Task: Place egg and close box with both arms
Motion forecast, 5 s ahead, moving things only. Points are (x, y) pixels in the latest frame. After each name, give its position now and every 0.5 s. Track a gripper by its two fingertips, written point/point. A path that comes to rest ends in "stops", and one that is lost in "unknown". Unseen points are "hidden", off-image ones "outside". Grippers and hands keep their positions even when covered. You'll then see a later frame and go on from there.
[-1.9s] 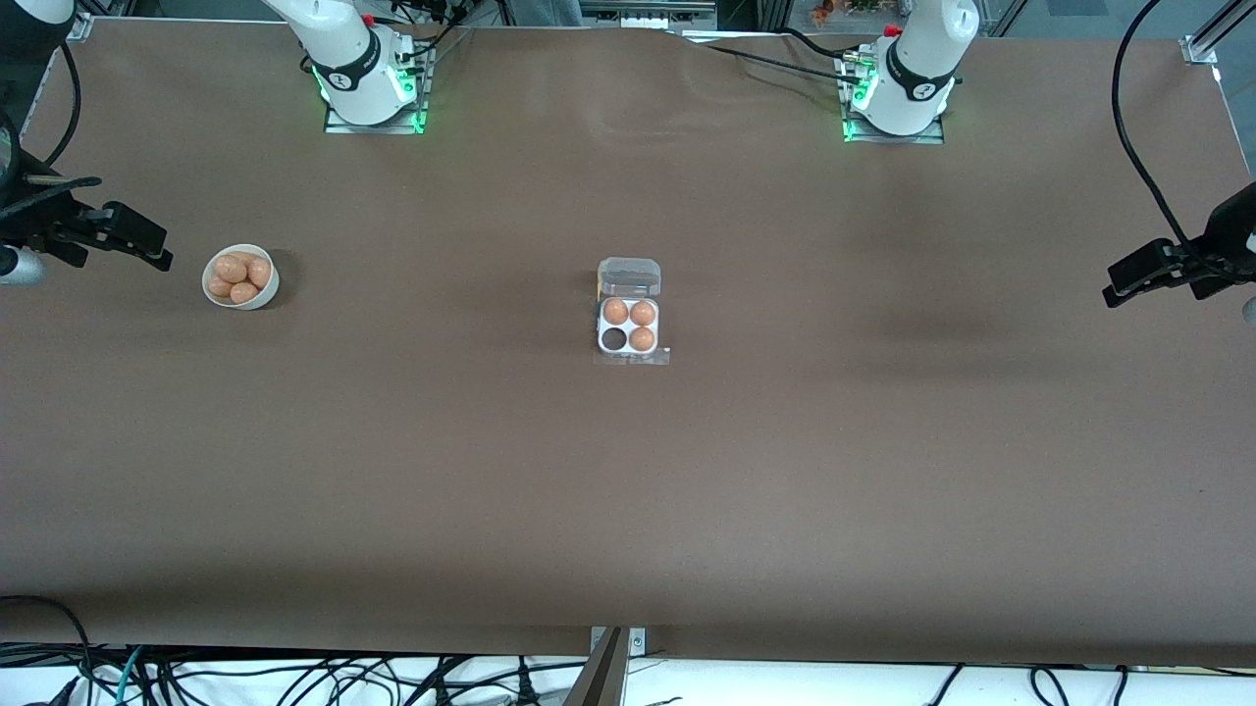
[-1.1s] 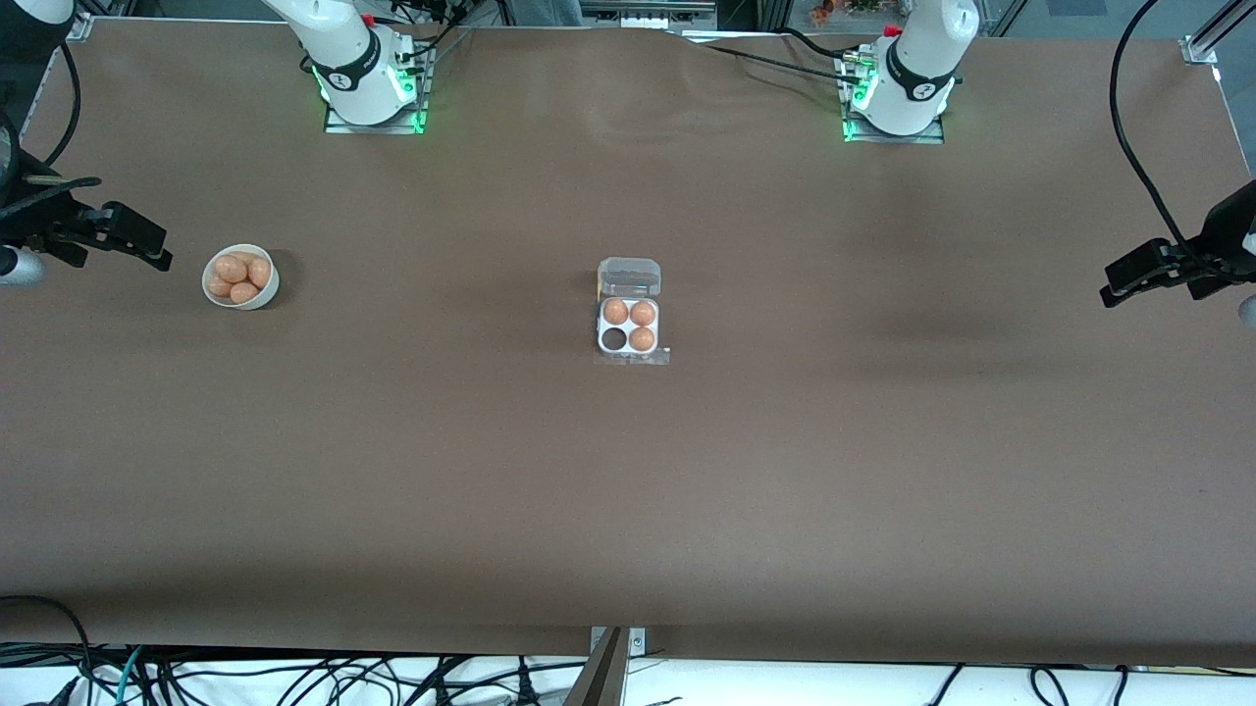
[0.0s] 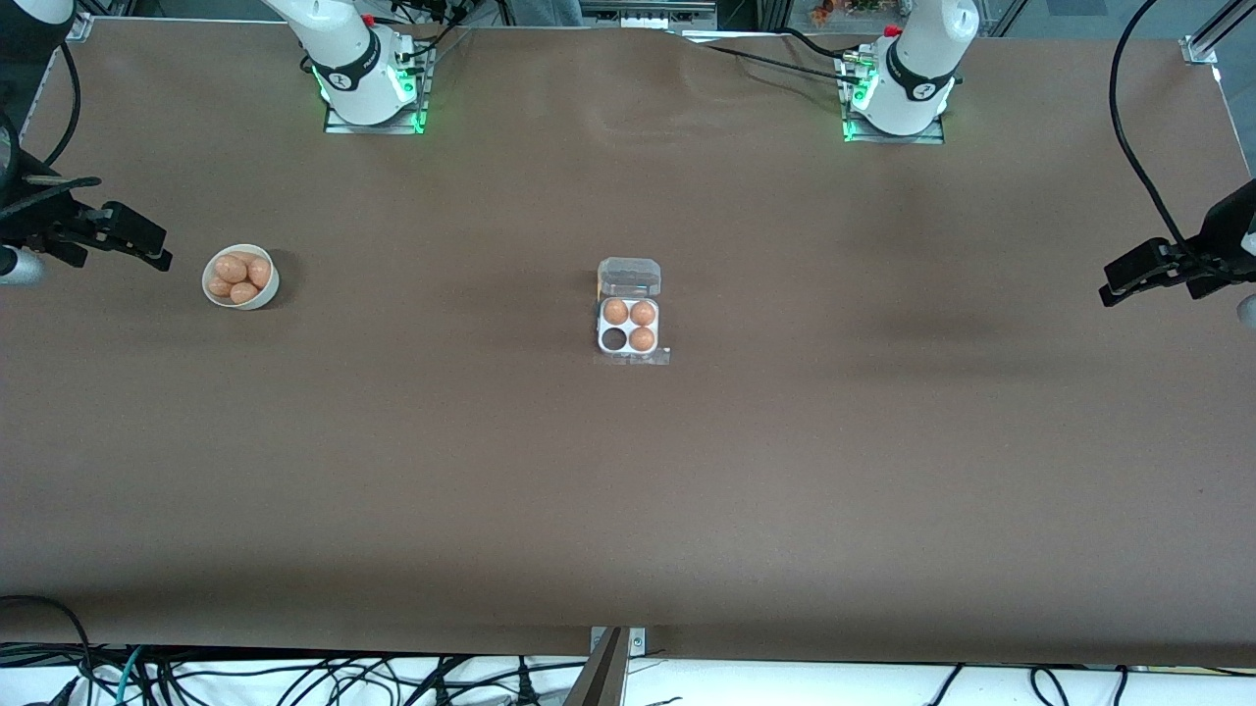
robot's right gripper: (86, 260)/(165, 264) (86, 260)/(165, 264) (91, 263)/(168, 267) (99, 278)/(173, 284) (115, 291)/(181, 302) (169, 288)/(225, 298) (190, 264)/(242, 275) (193, 264)/(244, 272) (200, 265)/(244, 272) (206, 266)/(242, 272) (211, 267)/(240, 271)

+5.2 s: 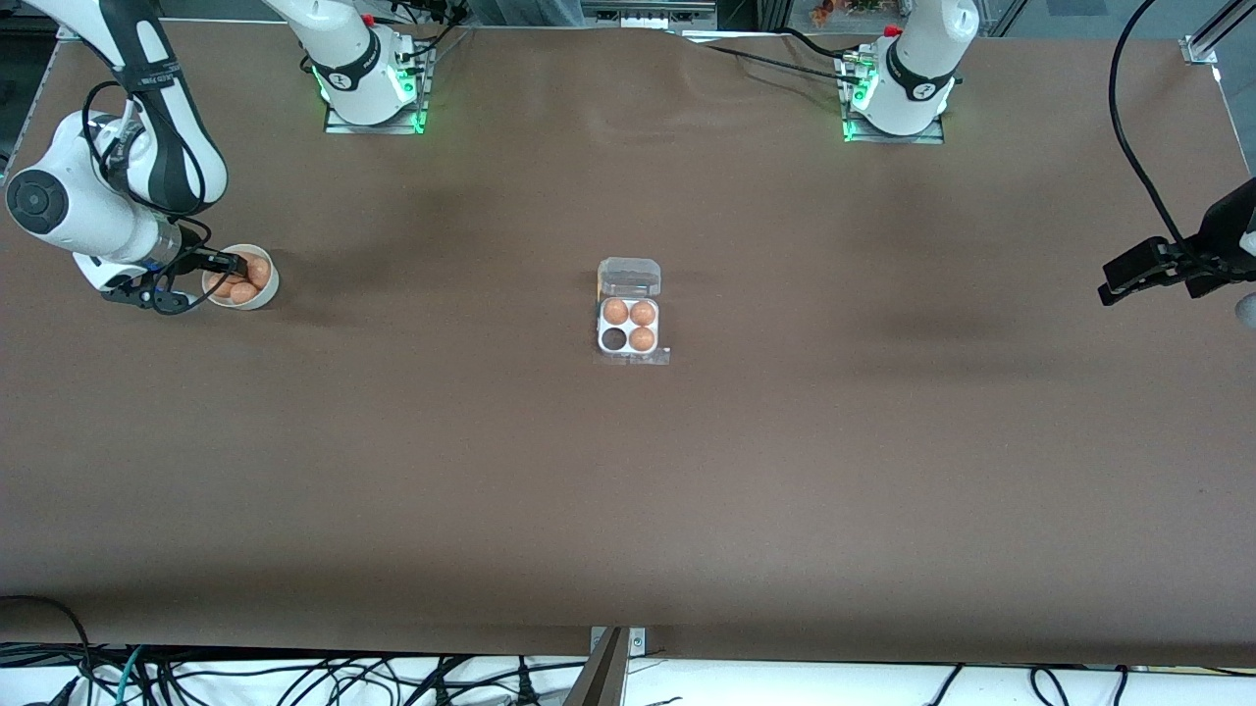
brown egg: (230, 269) (230, 269) (230, 269) (252, 275) (341, 299) (458, 309) (551, 317) (593, 325) (609, 335) stops
robot's left gripper: (1105, 297)/(1186, 289) (1100, 297)/(1181, 290) (1099, 297)/(1180, 290) (1096, 297)/(1178, 290) (1093, 298)/(1175, 291) (1075, 294)/(1156, 289) (1048, 283)/(1128, 281) (965, 248)/(1020, 254) (909, 242)/(934, 244) (869, 241)/(875, 241) (819, 232)/(824, 232)
robot's right gripper: (213, 267)/(241, 272) (215, 268)/(241, 272) (214, 268)/(240, 272) (221, 274)/(249, 278) (313, 300)/(341, 307) (451, 302)/(476, 315) (543, 315)/(566, 330) (582, 320)/(604, 335) (603, 326)/(624, 341) stops

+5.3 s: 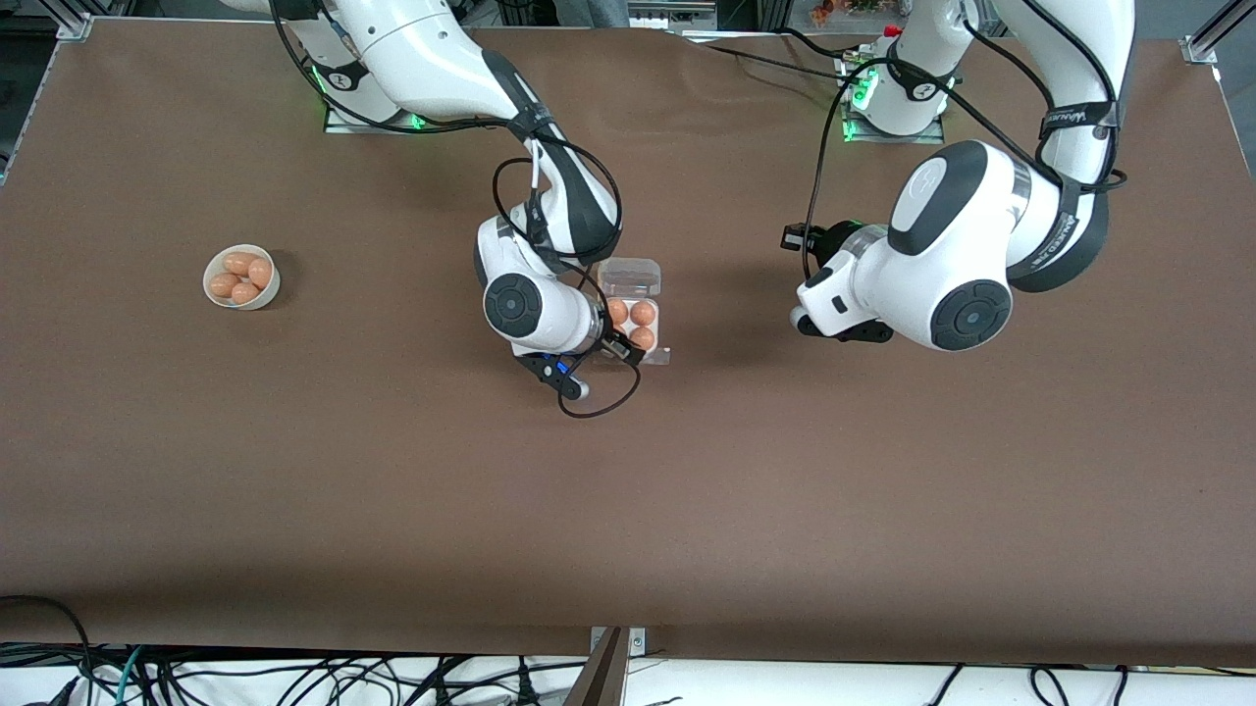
robot's left gripper: (799, 228)/(804, 229) (755, 215)/(760, 216) (695, 203)/(699, 203) (646, 213)/(647, 213) (633, 221)/(633, 221) (631, 237)/(631, 237) (625, 248)/(626, 248) (628, 267)/(628, 266) (644, 302)/(645, 302) (708, 327)/(725, 325) (843, 359)/(899, 355)
robot's right gripper: (597, 323)/(632, 348) (569, 351)/(610, 381) (464, 378)/(509, 407) (380, 382)/(432, 405) (284, 359)/(350, 372) (166, 288)/(241, 295) (94, 232)/(176, 245) (92, 231)/(169, 244) (97, 237)/(173, 250) stops

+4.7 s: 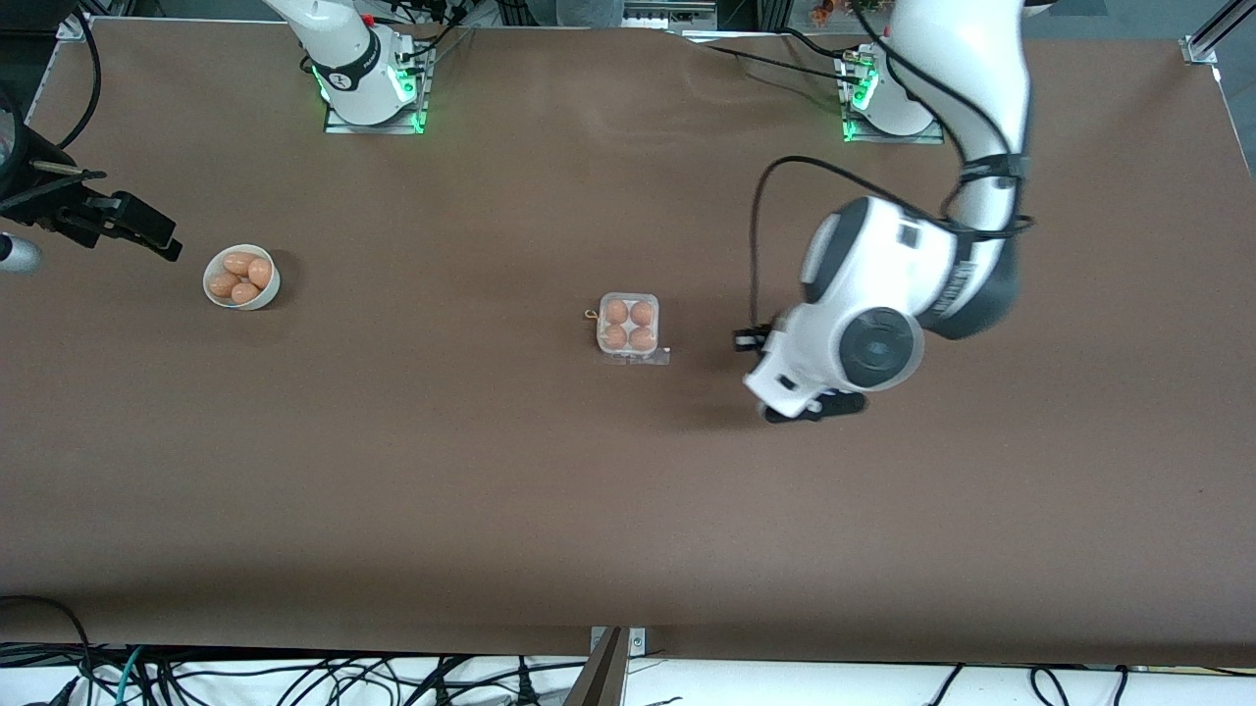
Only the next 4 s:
robot's left gripper: (752, 334)/(783, 331) (891, 368)/(952, 364) (1011, 377)/(1085, 368) (1076, 366)/(1151, 361) (1037, 322)/(1109, 322) (1041, 311)/(1113, 310) (1060, 304)/(1140, 303) (1046, 303)/(1124, 302) unknown

